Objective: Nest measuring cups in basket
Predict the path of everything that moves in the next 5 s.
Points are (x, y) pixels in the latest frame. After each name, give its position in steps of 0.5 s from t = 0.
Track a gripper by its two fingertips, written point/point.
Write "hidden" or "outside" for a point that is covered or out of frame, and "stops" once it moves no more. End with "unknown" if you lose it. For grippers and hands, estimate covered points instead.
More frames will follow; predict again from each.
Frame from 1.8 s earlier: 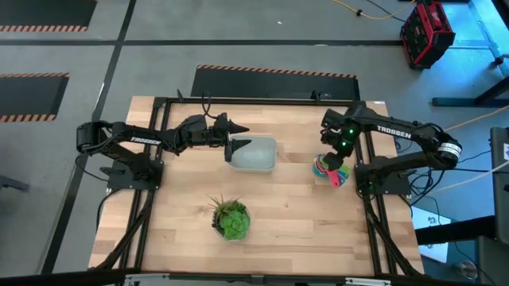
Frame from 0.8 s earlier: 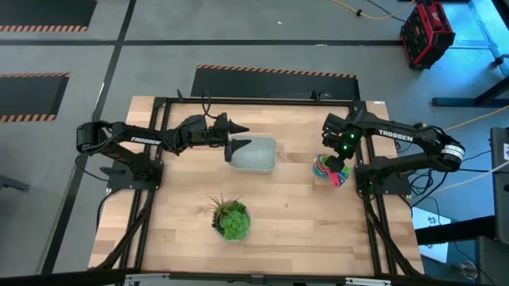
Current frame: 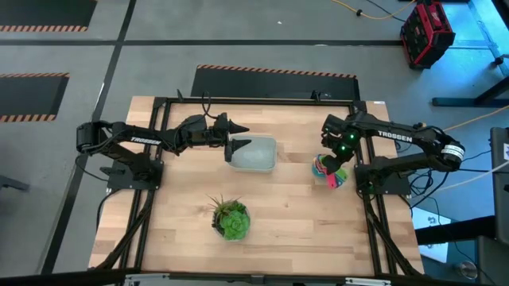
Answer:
robot's right gripper: (328, 175)/(337, 167) (326, 177)/(336, 168) (325, 178)/(337, 170) (325, 177)/(336, 169) (325, 177)/(336, 169) (321, 176)/(333, 168) (319, 175)/(330, 167) stops

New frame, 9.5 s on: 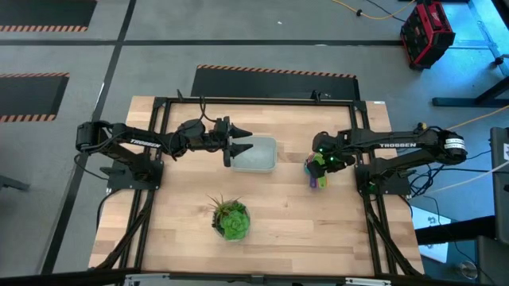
colorful measuring cup set: (317, 168) (316, 169) (311, 169) (305, 167) (302, 166) (300, 165) (298, 164) (297, 163) (295, 163) (293, 162) (291, 160)
robot's right gripper: (314, 177)/(327, 172) (313, 179)/(327, 174) (307, 179)/(319, 175) (302, 175)/(313, 171) (299, 173)/(308, 169) (298, 171)/(303, 170) (297, 171)/(302, 169) (293, 172)/(297, 171) (291, 172)/(294, 170) (289, 171)/(293, 170) (287, 171)/(290, 169)

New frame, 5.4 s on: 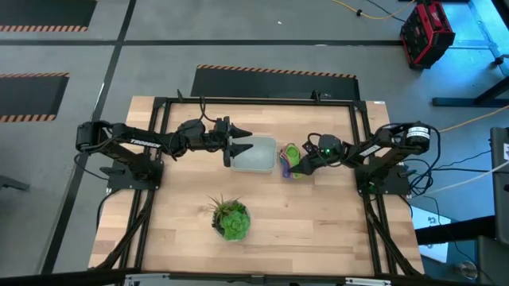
colorful measuring cup set: (291, 160) (290, 160) (289, 160) (290, 160) (290, 159) (290, 155) (290, 147) (283, 137) (267, 133) (259, 142) (251, 151)
robot's left gripper: (252, 134)/(253, 145) (252, 134)/(253, 145) (252, 134)/(253, 145) (252, 134)/(253, 145) (252, 134)/(253, 145) (252, 134)/(253, 145) (252, 134)/(253, 145) (252, 134)/(253, 145) (252, 139)/(250, 150) (235, 131)/(235, 143) (226, 130)/(228, 141)
robot's right gripper: (287, 171)/(290, 169) (288, 170)/(289, 169) (288, 171)/(289, 170) (288, 171)/(289, 170) (290, 170)/(290, 170) (292, 167)/(291, 167) (294, 158)/(293, 159) (290, 145)/(288, 145) (270, 142)/(269, 142) (262, 154)/(262, 154) (254, 160)/(255, 160)

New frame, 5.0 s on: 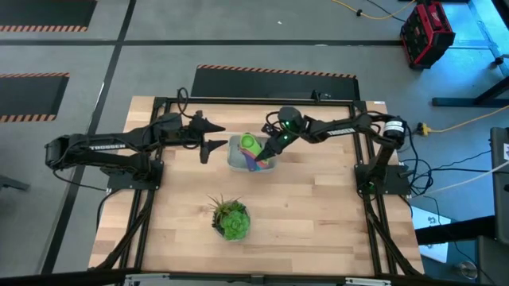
colorful measuring cup set: (252, 151) (241, 154) (245, 155) (254, 154) (254, 154) (253, 155) (248, 152) (243, 154) (242, 159) stops
robot's right gripper: (255, 161)/(255, 161) (247, 163)/(246, 162) (252, 162)/(252, 162) (260, 161)/(260, 161) (260, 164)/(261, 163) (256, 166)/(257, 166) (254, 163)/(255, 163) (248, 164)/(249, 163) (246, 168)/(247, 167) (248, 172)/(249, 171) (248, 172)/(250, 171)

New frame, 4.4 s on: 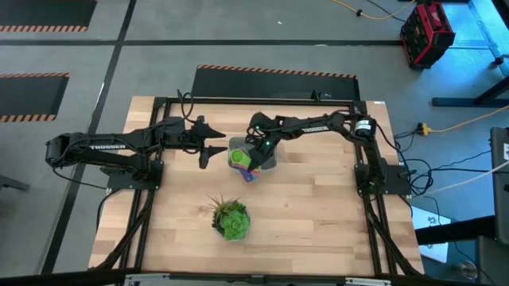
colorful measuring cup set: (243, 161) (243, 162) (243, 163) (243, 163) (244, 161) (245, 159) (245, 156) (247, 155) (249, 154) (251, 151) (253, 148)
light gray plastic basket: (252, 155) (252, 155) (252, 156) (252, 156) (252, 156) (252, 155) (252, 155) (256, 152) (260, 150) (261, 147) (263, 145)
robot's right gripper: (248, 171)/(249, 171) (248, 172)/(249, 171) (248, 172)/(250, 171) (248, 172)/(250, 171) (247, 171)/(249, 170) (246, 170)/(249, 169) (246, 168)/(250, 166) (249, 163)/(252, 161) (255, 158)/(259, 156) (258, 155)/(264, 151) (258, 153)/(263, 150)

